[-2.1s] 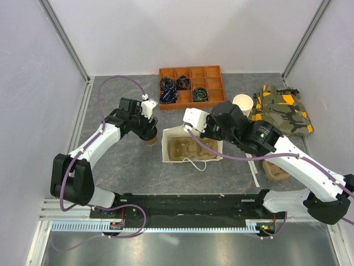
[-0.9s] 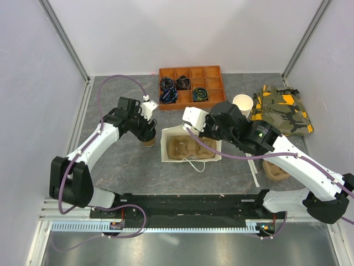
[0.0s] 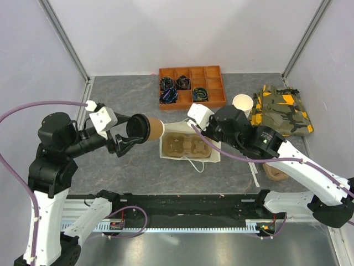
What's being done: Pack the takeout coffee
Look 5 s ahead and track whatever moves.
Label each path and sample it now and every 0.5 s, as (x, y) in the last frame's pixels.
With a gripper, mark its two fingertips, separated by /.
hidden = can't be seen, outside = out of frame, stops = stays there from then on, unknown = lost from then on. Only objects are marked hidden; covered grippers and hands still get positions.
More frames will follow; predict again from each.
brown coffee cup with black lid: (145, 129) (160, 138) (176, 138) (179, 138) (179, 140) (178, 142) (182, 145) (188, 147) (190, 147) stops
green and white paper bag: (189, 142) (185, 143) (183, 139) (181, 139) (181, 143) (180, 147) (180, 148) (180, 147) (182, 142) (183, 139) (183, 137)
robot's left gripper: (133, 118)/(143, 135) (150, 127)/(156, 143) (166, 128)/(175, 141) (169, 129)/(179, 140) (173, 137)/(182, 147) (166, 134)/(177, 145) (175, 135)/(184, 147) (180, 140)/(189, 152) (182, 138)/(191, 150) (186, 135)/(195, 147) (184, 135)/(193, 147)
robot's right gripper: (205, 124)/(205, 124) (201, 126)/(201, 126) (200, 122)/(200, 122) (197, 124)/(197, 124) (194, 132)/(194, 132) (194, 137)/(194, 137) (192, 136)/(192, 136) (192, 136)/(192, 136) (196, 132)/(196, 132) (201, 130)/(201, 130) (198, 137)/(198, 137)

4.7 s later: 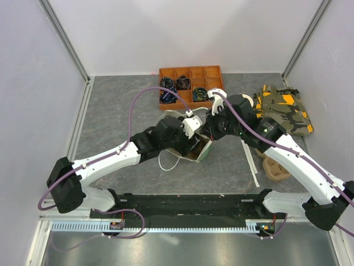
brown coffee cup with black lid: (192, 146) (193, 145) (193, 144) hidden hidden hidden hidden (194, 137) stops
green and white paper bag: (184, 138) (183, 137) (184, 135) (186, 132) (188, 128) (188, 126) stops
brown pulp cup carrier: (185, 143) (185, 142) (185, 141) hidden hidden hidden hidden hidden (186, 133) stops
robot's left gripper: (186, 134)/(195, 146) (183, 135)/(192, 148) (187, 134)/(196, 146) (190, 129)/(200, 141) (192, 127)/(201, 139) (193, 127)/(202, 139) (192, 126)/(201, 138) (189, 126)/(199, 142) (190, 126)/(200, 142) (190, 124)/(199, 140) (188, 118)/(198, 133)
robot's right gripper: (200, 131)/(200, 131) (198, 138)/(198, 138) (202, 136)/(202, 136) (208, 131)/(208, 131) (210, 130)/(211, 129) (211, 125)/(211, 125) stops

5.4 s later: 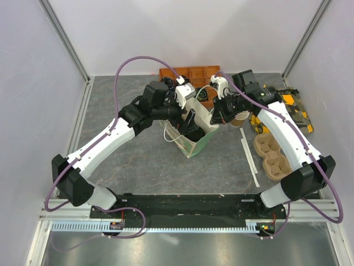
brown coffee cup with black lid: (194, 136) (192, 135) (191, 133) (188, 132) (186, 132) stops
green and white paper bag: (188, 125) (187, 125) (185, 124) (183, 122) (181, 122) (176, 124) stops
brown pulp cup carrier: (186, 132) (186, 131) (185, 130) (182, 129) (181, 129) stops
robot's left gripper: (187, 112)/(198, 127) (189, 108)/(200, 119) (179, 96)/(192, 106) (168, 90)/(182, 98) (163, 90)/(178, 97) (164, 91)/(179, 98) (163, 93)/(178, 99) (157, 88)/(172, 95) (143, 83)/(159, 88) (139, 82)/(156, 86) (139, 79)/(156, 84)
robot's right gripper: (211, 122)/(211, 122) (208, 122)/(208, 122) (206, 118)/(206, 118) (200, 116)/(204, 113) (197, 112)/(203, 107) (195, 112)/(204, 104) (198, 111)/(208, 102) (224, 120)/(236, 112) (244, 156)/(249, 152) (249, 164)/(253, 161) (247, 166)/(251, 161)

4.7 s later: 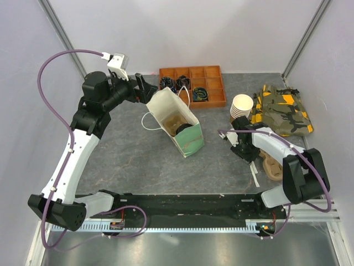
white wrapped straw: (250, 163) (250, 163) (247, 165) (245, 164) (234, 133) (193, 97) (166, 80) (170, 93) (173, 107) (171, 116) (170, 120)
robot's left gripper: (139, 82)/(156, 86) (139, 78)/(156, 83) (140, 78)/(157, 83) (140, 77)/(157, 82) (140, 76)/(157, 80) (138, 71)/(156, 75) (129, 69)/(147, 71) (126, 76)/(144, 78) (126, 77)/(144, 79) stops
robot's right gripper: (249, 164)/(252, 161) (247, 166)/(251, 162) (246, 167)/(249, 163) (245, 165)/(246, 164) (237, 142)/(237, 142) (210, 67)/(210, 67) (162, 89)/(162, 89) (169, 114)/(169, 114) (174, 107)/(174, 107) (175, 113)/(176, 112) (172, 108)/(174, 105)

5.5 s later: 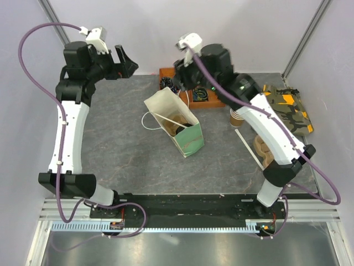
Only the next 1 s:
robot's left gripper: (119, 66)/(137, 65) (100, 78)/(116, 74) (110, 123)/(125, 121)
robot's right gripper: (173, 79)/(181, 73) (233, 78)/(254, 75) (242, 113)/(262, 111)

